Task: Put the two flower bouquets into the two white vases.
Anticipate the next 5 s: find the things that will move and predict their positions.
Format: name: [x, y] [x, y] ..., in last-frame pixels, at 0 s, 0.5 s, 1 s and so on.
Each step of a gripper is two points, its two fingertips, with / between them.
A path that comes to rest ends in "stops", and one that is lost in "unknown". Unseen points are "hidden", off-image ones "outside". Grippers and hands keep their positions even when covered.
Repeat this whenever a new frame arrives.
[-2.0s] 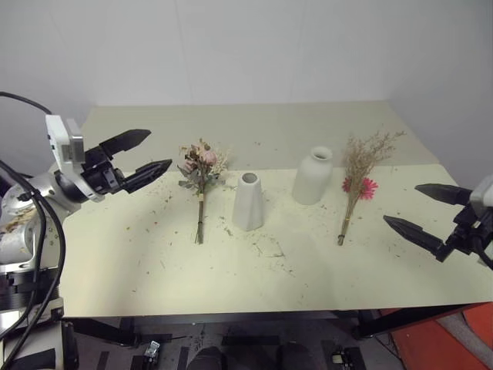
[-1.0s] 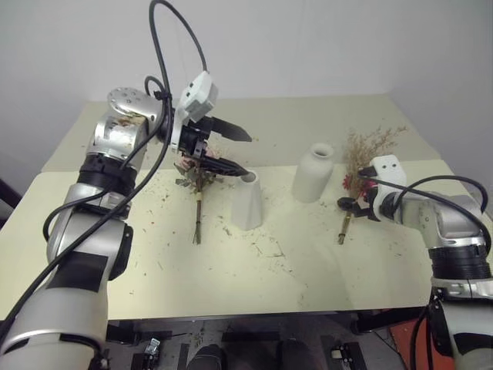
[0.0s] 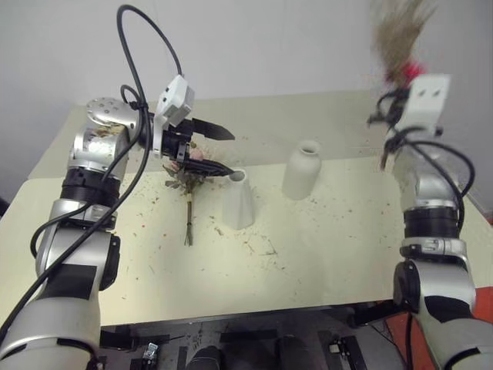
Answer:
dried bouquet with red flower: [398, 66] [407, 39] [374, 42] [350, 58] [333, 75] [323, 86] [314, 98] [308, 108] [315, 110] [323, 113] [326, 113]
pink rose bouquet: [189, 181] [186, 182] [183, 183] [183, 183] [183, 183] [183, 183] [184, 183] [186, 183] [192, 181] [198, 180] [203, 179]
left gripper: [235, 138]/[234, 172] [226, 134]/[229, 168] [217, 132]/[222, 165] [213, 133]/[220, 166] [212, 133]/[219, 166] [208, 135]/[217, 167] [198, 137]/[210, 167] [191, 140]/[204, 168] [193, 159]/[202, 183] [195, 179]/[201, 198] [198, 188]/[200, 200]
right gripper: [401, 94]/[395, 95] [393, 61]/[388, 61] [358, 66]/[353, 65] [334, 84]/[329, 83] [319, 106]/[312, 106] [318, 110]/[301, 112] [324, 128]/[299, 140] [327, 139]/[297, 159] [326, 149]/[300, 174] [325, 159]/[303, 190] [329, 163]/[306, 193]

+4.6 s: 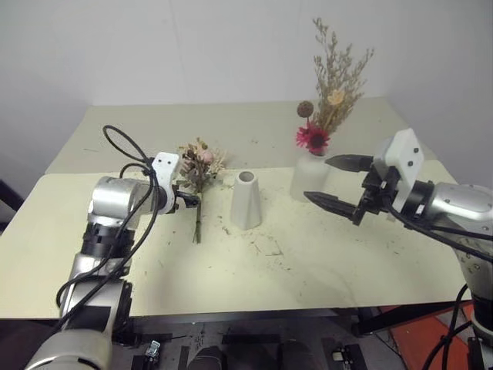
pink rose bouquet: [200, 180] [203, 179] [202, 154] [169, 36] [172, 15] [204, 29] [233, 43] [239, 54] [245, 64] [248, 75] [247, 81]
left gripper: [196, 183]/[200, 201] [199, 189]/[200, 199] [200, 172]/[200, 176] [190, 67]/[194, 68] [196, 49]/[200, 50] [224, 71]/[228, 72] [250, 89]/[253, 92] [254, 101]/[258, 104] [258, 113]/[262, 116] [259, 123]/[263, 127] [258, 129]/[261, 132]
right gripper: [324, 161]/[303, 193] [330, 164]/[306, 194] [336, 167]/[310, 195] [345, 173]/[317, 200] [358, 179]/[328, 205] [365, 185]/[334, 210] [371, 190]/[338, 214] [370, 190]/[337, 213] [368, 190]/[335, 212] [366, 191]/[333, 214] [365, 193]/[332, 216]

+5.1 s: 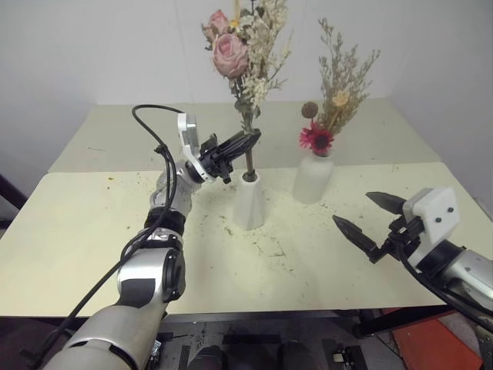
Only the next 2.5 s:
pink rose bouquet: [247, 82] [262, 107] [258, 109] [249, 121] [250, 129] [250, 135]
left gripper: [258, 129]/[261, 133] [264, 153]/[267, 158] [255, 152]/[261, 164] [220, 161]/[228, 189] [171, 160]/[184, 192] [132, 158]/[149, 193]
right gripper: [365, 193]/[332, 216] [365, 193]/[332, 216] [367, 193]/[334, 215] [380, 197]/[347, 219] [430, 207]/[399, 233] [474, 211]/[446, 240]

